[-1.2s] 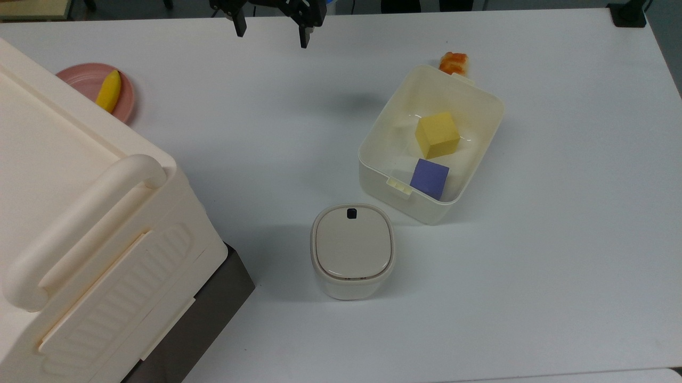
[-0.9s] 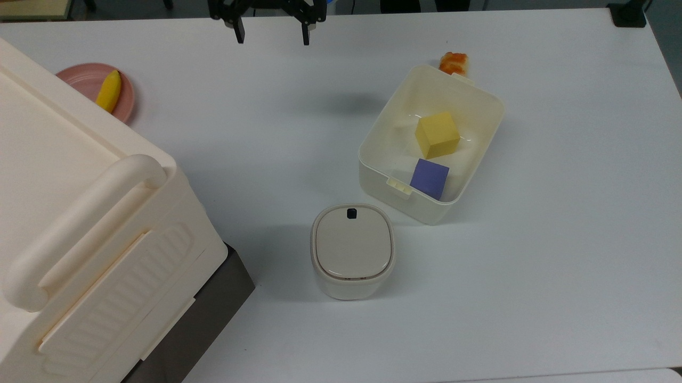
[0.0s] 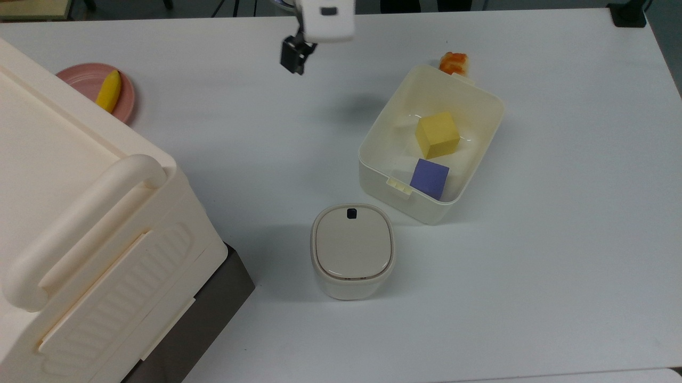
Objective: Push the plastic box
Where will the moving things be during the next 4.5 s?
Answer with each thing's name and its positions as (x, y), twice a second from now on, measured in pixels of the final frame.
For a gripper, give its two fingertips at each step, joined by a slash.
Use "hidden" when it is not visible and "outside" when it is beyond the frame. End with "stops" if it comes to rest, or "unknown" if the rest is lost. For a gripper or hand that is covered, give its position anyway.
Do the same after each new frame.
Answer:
translucent plastic box: (430, 145) (430, 145) (430, 145) (432, 145) (442, 150) (465, 160) (471, 164) stops
yellow cube: (438, 135) (438, 135) (438, 135) (440, 136) (451, 142) (471, 151) (477, 154) stops
blue cube: (428, 181) (428, 181) (428, 181) (429, 182) (437, 186) (457, 197) (462, 201) stops
gripper: (300, 70)/(332, 36) (328, 100)/(352, 65) (340, 113)/(366, 82) (350, 128)/(377, 99) (371, 137)/(396, 107) (398, 140)/(424, 112) (403, 141)/(430, 113) (397, 137)/(425, 110) (325, 88)/(367, 67) (264, 53)/(321, 59)

